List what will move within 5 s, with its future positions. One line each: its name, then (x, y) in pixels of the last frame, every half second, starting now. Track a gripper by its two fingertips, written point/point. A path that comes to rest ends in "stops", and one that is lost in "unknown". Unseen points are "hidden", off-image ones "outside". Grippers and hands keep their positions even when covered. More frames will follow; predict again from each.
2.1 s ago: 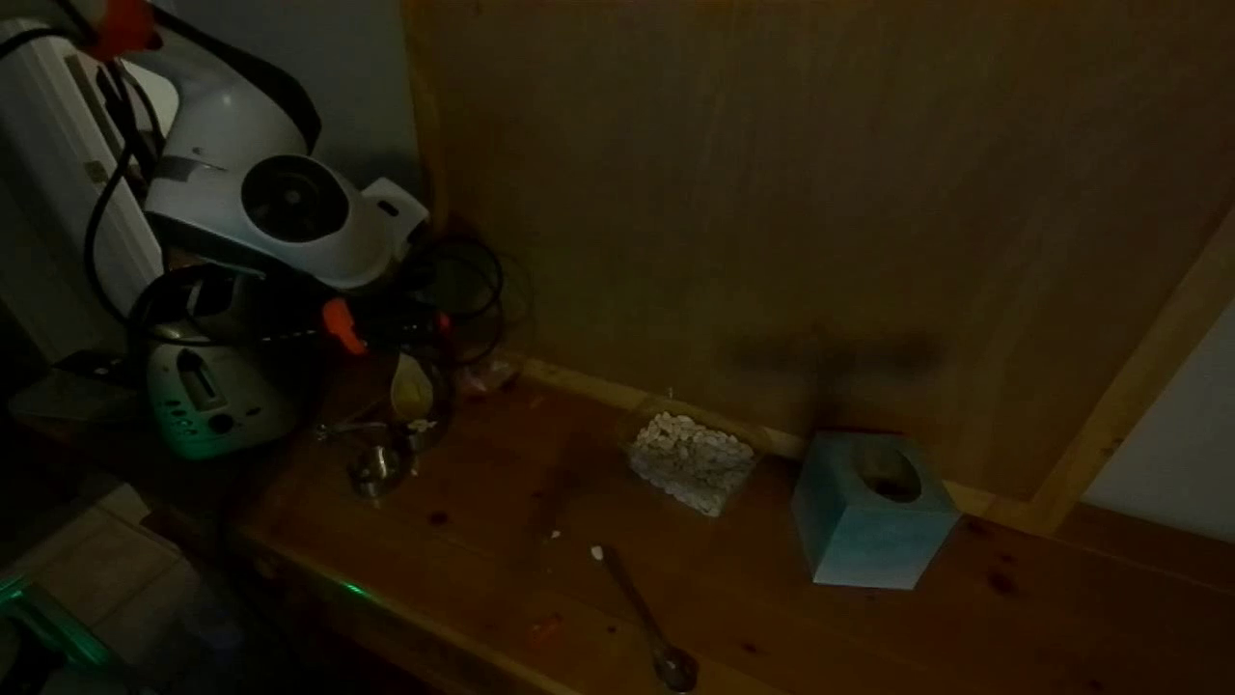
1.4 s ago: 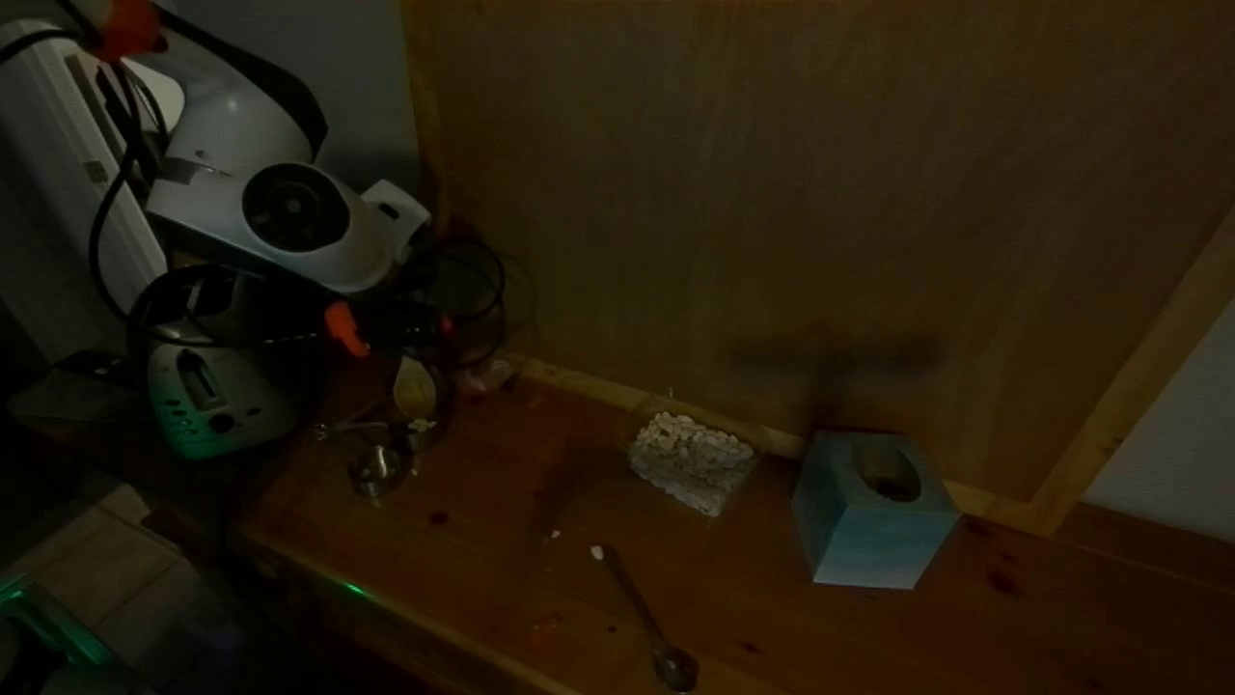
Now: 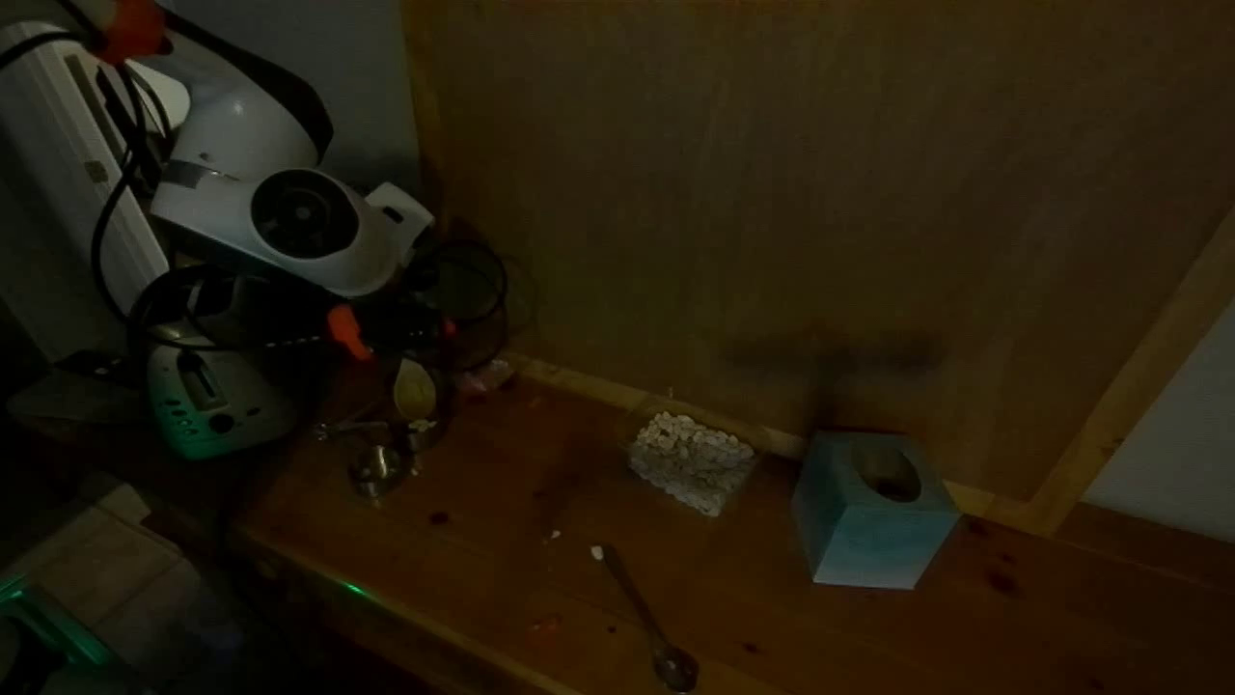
wooden spoon: (409, 376) (409, 376) (405, 373) (405, 373) (404, 373) (403, 373) (403, 373) (403, 374) (403, 370) (401, 358) (400, 347)
gripper: (404, 292)/(394, 293) (402, 291)/(392, 292) (397, 291)/(387, 292) (397, 291)/(387, 292) (400, 291)/(390, 292) (394, 284)/(384, 285) (393, 283)/(382, 284) (388, 281)/(377, 282) (388, 281)/(377, 282) (389, 283)/(379, 285) (377, 271)/(366, 272)

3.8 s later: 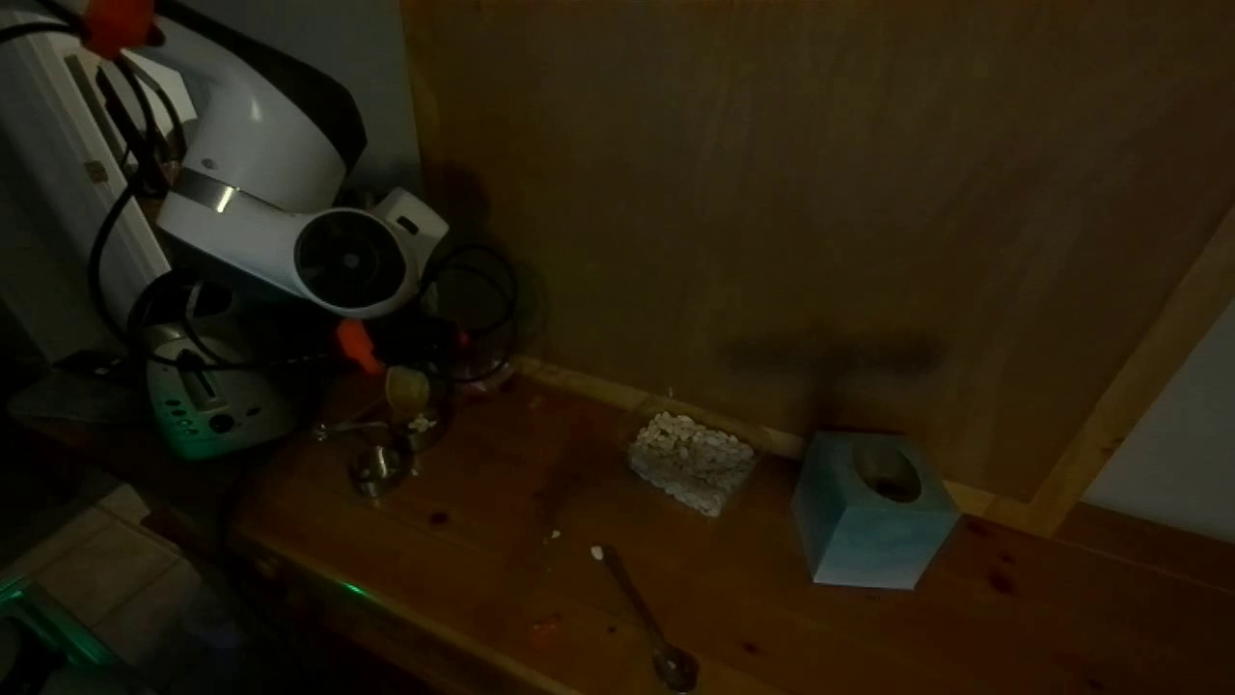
wooden spoon: (403, 375) (402, 363) (400, 351) (405, 352) (422, 378) (440, 403) (457, 437) (465, 478) (474, 499) (478, 512) (481, 510)
gripper: (390, 282)/(380, 283) (390, 283)/(380, 284) (381, 278)/(370, 280) (387, 271)/(377, 273) (418, 305)/(408, 308) (451, 355)/(441, 358) (472, 375)/(462, 377) (483, 412)/(474, 413) (495, 439)/(485, 440) (499, 457)/(490, 457) (512, 459)/(489, 459)

